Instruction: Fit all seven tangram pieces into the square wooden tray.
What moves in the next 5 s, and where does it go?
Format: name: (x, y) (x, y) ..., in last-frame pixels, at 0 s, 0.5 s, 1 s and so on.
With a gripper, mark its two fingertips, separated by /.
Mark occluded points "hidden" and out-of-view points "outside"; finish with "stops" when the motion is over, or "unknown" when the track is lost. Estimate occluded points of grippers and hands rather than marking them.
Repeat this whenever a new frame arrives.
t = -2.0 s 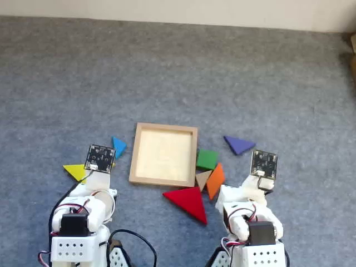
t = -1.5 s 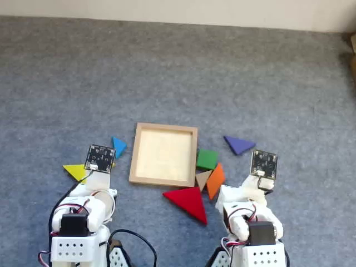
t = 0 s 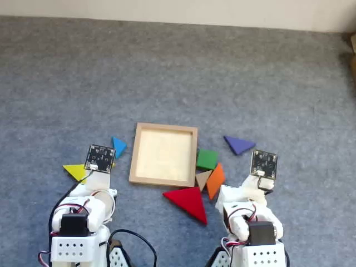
right gripper: (248, 185)/(254, 186) (248, 185)/(254, 186) (248, 185)/(254, 186) (250, 180)/(256, 180) (257, 164)/(263, 163) (268, 146)/(274, 146) (236, 155)/(241, 154) (230, 167)/(235, 166) (201, 188)/(206, 185) (187, 202)/(194, 196) (185, 203)/(198, 193)

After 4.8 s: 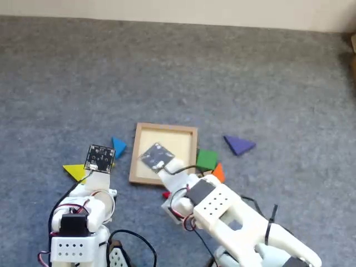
large red triangle: (190, 202) hidden hidden (199, 207) (204, 211) stops
right gripper: (186, 204)/(198, 195) (184, 201)/(198, 190) (183, 198)/(200, 185) (192, 194)/(210, 182) (198, 195)/(216, 186) (200, 197)/(219, 193) (201, 198)/(221, 197) (199, 203)/(219, 202) (196, 207)/(215, 205) (197, 206)/(216, 205) (200, 204)/(217, 203)

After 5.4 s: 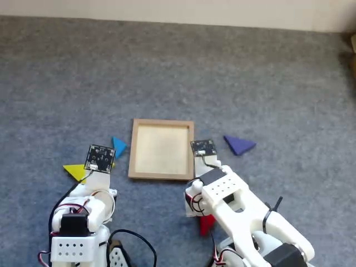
large red triangle: (206, 212) (206, 202) (205, 195) (202, 194) (202, 196) (201, 197) (197, 183) (188, 167) (184, 163) (183, 163) (173, 156)
green square: hidden hidden (205, 154) (205, 154) (205, 154) (205, 154) (206, 146) (206, 141) stops
right gripper: (201, 203)/(217, 201) (202, 197)/(216, 196) (201, 194)/(215, 192) (199, 192)/(214, 190) (196, 194)/(212, 190) (193, 195)/(210, 190) (190, 181)/(206, 177) (182, 167)/(197, 162) (180, 159)/(197, 155) (180, 159)/(200, 156) (172, 155)/(191, 151)

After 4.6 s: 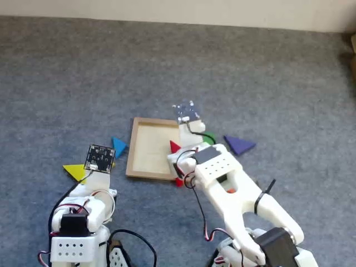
square wooden tray: (161, 149) (161, 149) (161, 149) (161, 149) (161, 149) (161, 149) (163, 150) (168, 153) (172, 155) stops
large red triangle: (183, 162) (171, 154) (158, 153) (154, 152) (150, 151) (146, 149) (145, 150) (150, 154) (155, 156) stops
right gripper: (180, 161)/(199, 157) (170, 154)/(189, 150) (158, 153)/(176, 149) (156, 151)/(175, 146) (156, 152)/(178, 147) (156, 154)/(182, 148) (162, 155)/(190, 149) (177, 155)/(201, 149) (193, 153)/(214, 148) (209, 148)/(226, 146) (207, 139)/(224, 138)

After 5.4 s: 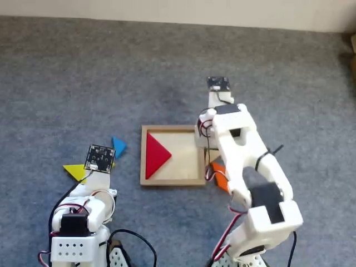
right gripper: (206, 140)/(224, 139) (207, 146)/(223, 145) (207, 152)/(223, 150) (209, 151)/(223, 150) (211, 149)/(224, 148) (204, 153)/(216, 151) (192, 160)/(203, 156) (181, 166)/(192, 161) (177, 168)/(188, 163) (174, 171)/(184, 165) (172, 172)/(182, 166)

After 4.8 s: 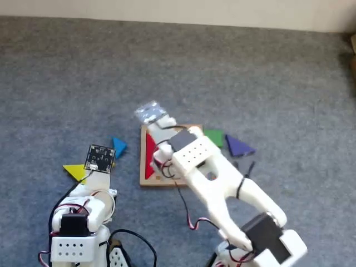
small tan triangle: hidden (167, 175) (159, 175) stops
right gripper: (172, 172)/(182, 166) (171, 172)/(182, 166) (162, 172)/(174, 164) (184, 160)/(196, 154) (201, 159)/(215, 156) (206, 147)/(222, 146) (209, 142)/(226, 142) (212, 140)/(230, 141) (209, 141)/(227, 140) (209, 139)/(226, 137) (213, 136)/(228, 134)

